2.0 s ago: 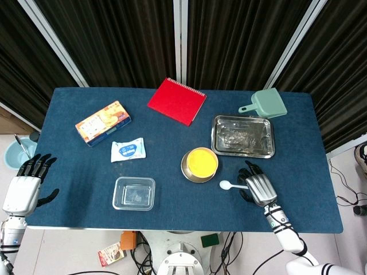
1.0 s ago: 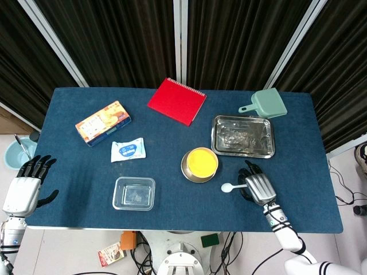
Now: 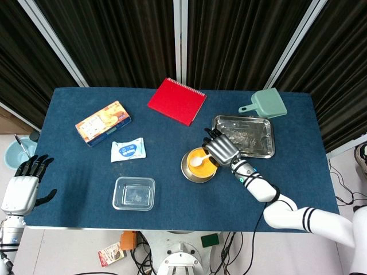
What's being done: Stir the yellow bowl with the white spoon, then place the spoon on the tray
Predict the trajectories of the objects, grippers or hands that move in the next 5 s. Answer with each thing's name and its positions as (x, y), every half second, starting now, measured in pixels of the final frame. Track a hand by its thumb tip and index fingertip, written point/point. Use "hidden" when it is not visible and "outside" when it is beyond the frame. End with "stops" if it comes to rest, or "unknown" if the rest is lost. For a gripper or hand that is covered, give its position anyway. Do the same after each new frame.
white plastic spoon: (205, 157) (204, 158) (204, 158) (204, 158) (204, 157) (205, 153) (208, 149) (208, 145) (203, 150) (206, 151) (208, 150)
right robot hand: (209, 158)/(204, 148) (209, 159)/(202, 148) (208, 159)/(201, 147) (208, 158)/(200, 148) (207, 157)/(200, 146) (208, 153)/(200, 143) (210, 148)/(201, 141) (212, 144)/(202, 139) (207, 150)/(199, 145) (208, 150)/(197, 149) (210, 149)/(201, 145)

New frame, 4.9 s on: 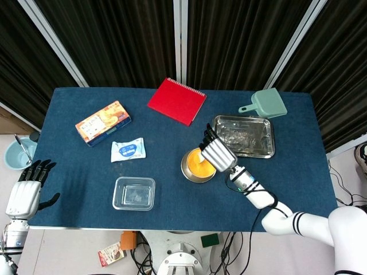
white plastic spoon: (208, 151) (208, 146) (203, 150) (200, 154) (204, 152) (207, 151) (201, 152) (201, 150) (201, 151) (199, 153) (206, 149)
robot's left hand: (54, 177) (56, 177) (54, 179) (55, 179) (56, 178) (57, 177) (59, 178) (62, 177) (61, 178) stops
robot's right hand: (207, 142) (204, 141) (199, 145) (195, 151) (204, 145) (207, 146) (196, 149) (195, 144) (194, 148) (193, 148) (204, 144)

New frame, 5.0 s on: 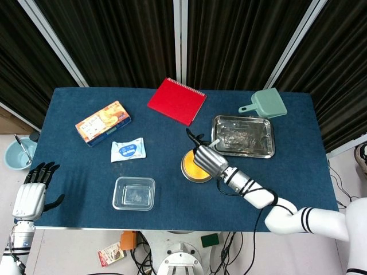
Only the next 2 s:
white plastic spoon: (206, 149) (226, 135) (243, 142) (241, 145) (240, 147)
left robot hand: (64, 195)/(60, 165) (68, 194)/(64, 163) (71, 192)/(68, 163) (67, 190)/(64, 160) (64, 189)/(63, 158)
right robot hand: (210, 148)/(205, 143) (231, 136)/(224, 131) (248, 143)/(244, 132) (257, 150)/(256, 131) (263, 154)/(263, 130)

